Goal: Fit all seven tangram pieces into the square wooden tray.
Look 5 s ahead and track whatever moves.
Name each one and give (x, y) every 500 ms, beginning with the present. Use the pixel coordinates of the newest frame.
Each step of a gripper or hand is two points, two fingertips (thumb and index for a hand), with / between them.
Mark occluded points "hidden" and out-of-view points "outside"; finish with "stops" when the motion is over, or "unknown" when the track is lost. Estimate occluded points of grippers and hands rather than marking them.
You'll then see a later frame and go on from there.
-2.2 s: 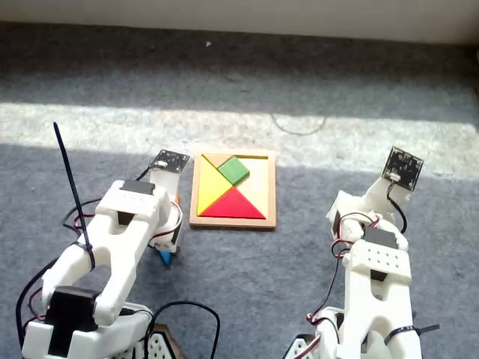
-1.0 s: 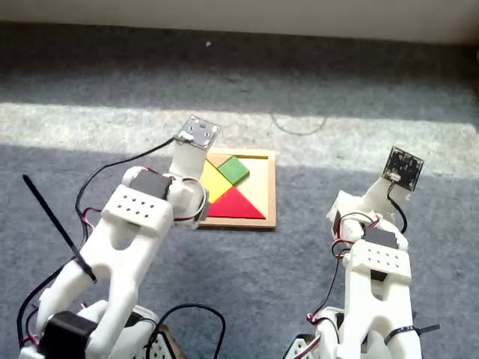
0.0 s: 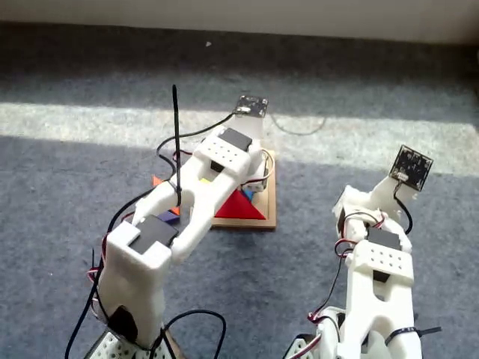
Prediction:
left gripper: (239, 186)/(254, 190) (239, 186)/(258, 193) (238, 186)/(259, 195) (232, 182)/(252, 189) (209, 174)/(230, 178) (167, 171)/(193, 173) (146, 203)/(171, 209) (138, 211)/(161, 227) (140, 216)/(161, 235) (145, 221)/(165, 241) (149, 214)/(166, 233)

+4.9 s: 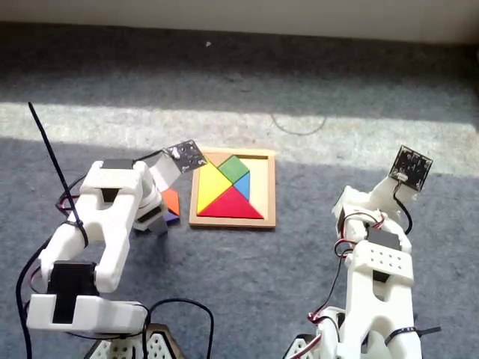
orange parallelogram: (166, 195) (166, 197) (164, 146) (162, 94) stops
purple triangle: (155, 219) (156, 220) (160, 216) (165, 212) stops
left gripper: (148, 214)/(165, 233) (150, 214)/(167, 233) (147, 203)/(163, 217) (144, 192)/(159, 202) (143, 193)/(173, 205) (142, 195)/(185, 206) (135, 149)/(180, 149) (143, 105)/(174, 105) (145, 103)/(175, 104) (147, 102)/(176, 101) (148, 101)/(171, 103)
hand on the left: outside outside outside outside outside outside outside (94, 352)/(79, 340) (93, 344)/(73, 331) (96, 342)/(73, 329) outside

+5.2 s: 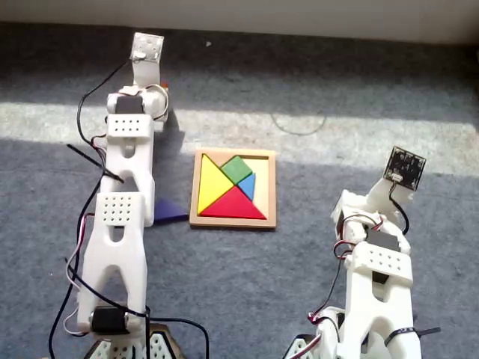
orange parallelogram: (159, 98) hidden hidden (198, 143) (211, 161) hidden (237, 197) (249, 207) (244, 205) (239, 202) (239, 202)
left gripper: (149, 101)/(168, 104) (138, 106)/(158, 109) (157, 117)/(176, 124) (183, 130)/(202, 141) (207, 158)/(225, 172) (215, 183)/(233, 196) (230, 192)/(248, 206) (242, 200)/(259, 215) (237, 198)/(254, 212) (232, 196)/(249, 209) (231, 196)/(247, 210)

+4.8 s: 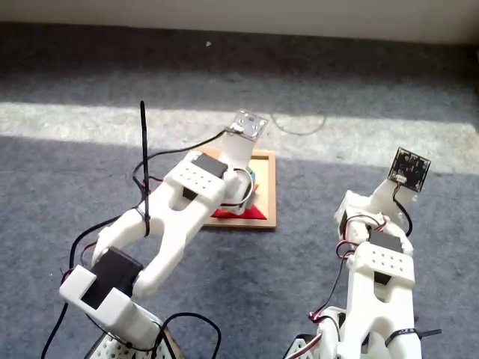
orange parallelogram: (237, 200) (242, 204) (249, 206) (242, 203) (252, 196) (258, 205) (254, 214) (253, 207) (251, 200) (246, 195) (237, 192)
left gripper: (229, 194)/(245, 208) (235, 197)/(250, 212) (242, 199)/(257, 215) (234, 195)/(254, 209) (245, 188)/(260, 201) (251, 196)/(266, 211) (250, 203)/(265, 217) (247, 197)/(263, 211) (245, 191)/(260, 205) (239, 187)/(256, 201) (229, 185)/(247, 200)

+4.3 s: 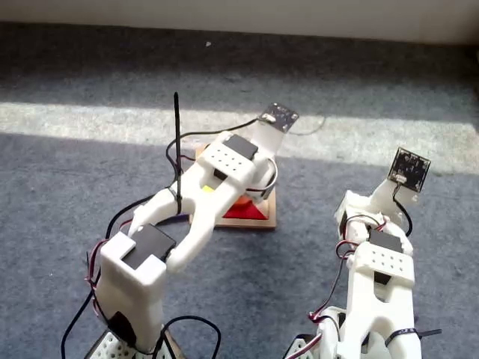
orange parallelogram: (250, 196) (241, 193) (231, 190) (222, 187) (218, 186) (220, 184) (240, 181) (260, 178) (271, 178) (271, 184) (270, 188)
left gripper: (243, 188)/(259, 201) (233, 185)/(251, 200) (222, 183)/(243, 200) (212, 181)/(234, 199) (209, 180)/(228, 196) (211, 179)/(228, 192) (230, 179)/(247, 189) (248, 178)/(266, 187) (244, 174)/(264, 178) (203, 165)/(229, 163) (167, 156)/(198, 147)
right gripper: (350, 233)/(359, 238) (350, 233)/(359, 238) (350, 233)/(359, 238) (350, 233)/(359, 238) (350, 233)/(359, 238) (350, 233)/(359, 238) (350, 233)/(359, 238) (350, 233)/(359, 238) (347, 234)/(357, 238) (340, 235)/(350, 238) (330, 228)/(340, 230)

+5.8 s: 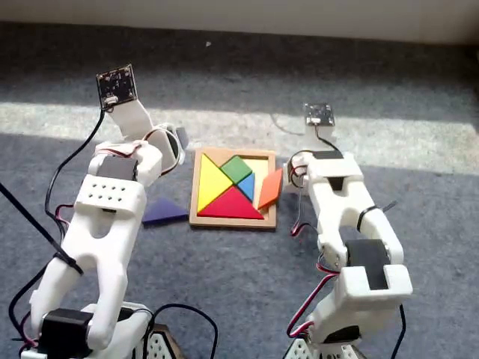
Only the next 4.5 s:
orange parallelogram: (270, 188) (268, 189) (262, 190) (262, 190) (263, 191) (266, 194) (269, 199) (265, 203) stops
left gripper: (154, 148)/(186, 138) (151, 147)/(183, 137) (138, 146)/(170, 135) stops
right gripper: (298, 190)/(308, 190) (284, 187)/(293, 187) (271, 172)/(281, 171) (265, 175)/(275, 173) (262, 187)/(272, 185) (266, 188)/(275, 185) (267, 192)/(277, 190) (258, 199)/(268, 196) (258, 202)/(268, 199) (260, 204)/(270, 201)

